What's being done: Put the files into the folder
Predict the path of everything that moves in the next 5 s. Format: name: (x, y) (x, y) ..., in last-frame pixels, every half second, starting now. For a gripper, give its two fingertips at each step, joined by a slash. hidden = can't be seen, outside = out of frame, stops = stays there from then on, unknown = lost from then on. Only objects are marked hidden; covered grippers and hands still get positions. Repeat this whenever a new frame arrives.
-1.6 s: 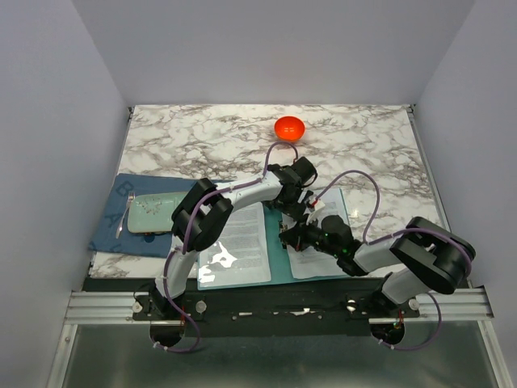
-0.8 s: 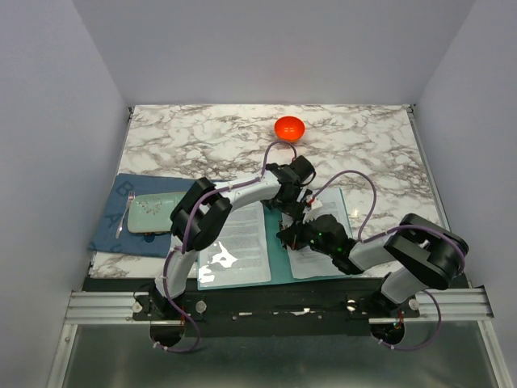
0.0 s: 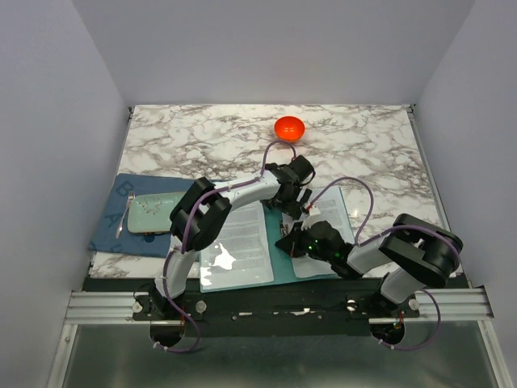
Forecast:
robot's left gripper: (271, 207)/(293, 217) (270, 207)/(292, 217) (269, 207)/(291, 217) (270, 207)/(291, 217) (270, 207)/(291, 219) (268, 207)/(290, 220) (275, 180)/(298, 192) (241, 166)/(265, 177) (221, 187)/(243, 198) (218, 190)/(241, 202) (217, 192)/(240, 203)
robot's right gripper: (277, 242)/(277, 242) (274, 240)/(274, 240) (272, 238)/(272, 238) (272, 239)/(272, 239) (272, 238)/(272, 238) (269, 234)/(272, 235) (263, 215)/(269, 213) (277, 218)/(283, 217) (280, 230)/(286, 229) (277, 231)/(282, 230) (279, 231)/(281, 230)

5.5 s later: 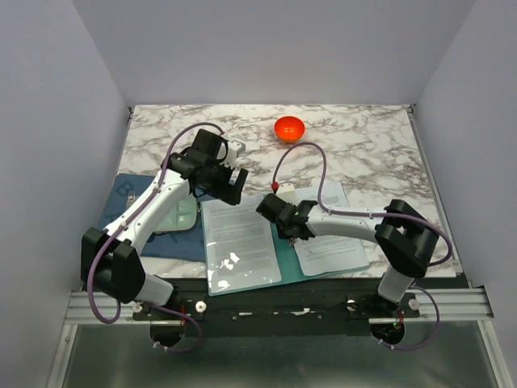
teal folder with printed papers: (284, 237) (296, 217) (299, 217) (294, 218) (291, 218) (288, 217) (287, 218) (289, 218) (295, 218) (307, 219) (311, 221)
robot's left gripper: (216, 190)/(239, 201) (208, 184)/(232, 192) (211, 194)/(232, 198) (216, 198)/(232, 199) (218, 202)/(234, 202) (223, 207)/(236, 207) (225, 202)/(238, 203) (235, 192)/(247, 192) (259, 183)/(269, 186) (276, 186)/(286, 190) (318, 191)/(329, 200)
robot's right gripper: (288, 229)/(288, 229) (303, 211)/(303, 211) (311, 209)/(311, 209) (307, 209)/(307, 209) (305, 207)/(305, 207) (302, 207)/(302, 207) (294, 216)/(298, 217) (284, 221)/(293, 223) (271, 215)/(282, 219) (310, 189)/(325, 194) (345, 194)/(364, 204)

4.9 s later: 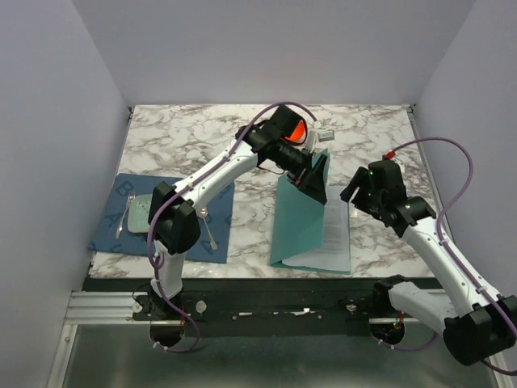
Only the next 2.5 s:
teal folder with printed papers: (310, 221) (313, 226) (313, 226) (308, 225) (297, 225) (291, 226)
robot's left gripper: (316, 192)/(326, 200) (277, 173)/(295, 189) (241, 180)/(262, 195) (226, 173)/(249, 186) (219, 176)/(242, 190) (216, 177)/(240, 190)
robot's right gripper: (343, 193)/(362, 203) (356, 184)/(376, 195) (339, 209)/(359, 218) (330, 212)/(350, 221) (307, 208)/(326, 215) (308, 184)/(332, 187)

